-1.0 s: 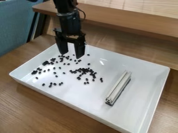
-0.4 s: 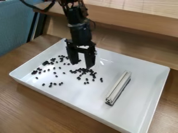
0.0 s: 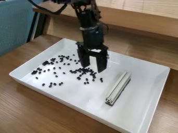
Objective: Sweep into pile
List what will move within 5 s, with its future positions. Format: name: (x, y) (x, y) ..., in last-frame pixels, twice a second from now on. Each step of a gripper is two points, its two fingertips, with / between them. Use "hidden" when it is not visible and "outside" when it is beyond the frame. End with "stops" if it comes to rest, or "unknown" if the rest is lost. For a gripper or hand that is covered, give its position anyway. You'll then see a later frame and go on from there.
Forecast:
silver aluminium bar: (118, 88) (118, 88) (118, 88) (118, 88) (117, 89) (115, 90) (104, 85) (94, 80) (86, 74) (77, 70) (68, 67)
black beans: (67, 70) (67, 70) (67, 70) (67, 70) (67, 70) (67, 70) (67, 70) (66, 69) (64, 68) (60, 66) (56, 65)
black robot gripper: (85, 67)/(101, 72) (101, 76)/(117, 82) (108, 82)/(125, 89) (113, 87)/(122, 91) (112, 87)/(121, 92) (110, 88)/(119, 93) (99, 84)/(107, 88) (89, 78)/(97, 82) (81, 73)/(88, 77) (72, 69)/(79, 72) (62, 66)/(69, 69)

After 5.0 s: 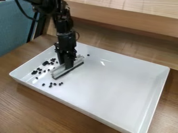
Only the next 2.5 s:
silver aluminium bar: (68, 67) (60, 66) (56, 64) stops
black beans: (56, 65) (52, 65) (50, 66) (48, 66) stops
black robot gripper: (62, 66)/(69, 69) (54, 64)/(62, 68) (48, 66)/(57, 70) (44, 66)/(58, 71) (43, 62)/(58, 65) (44, 52)/(59, 55)

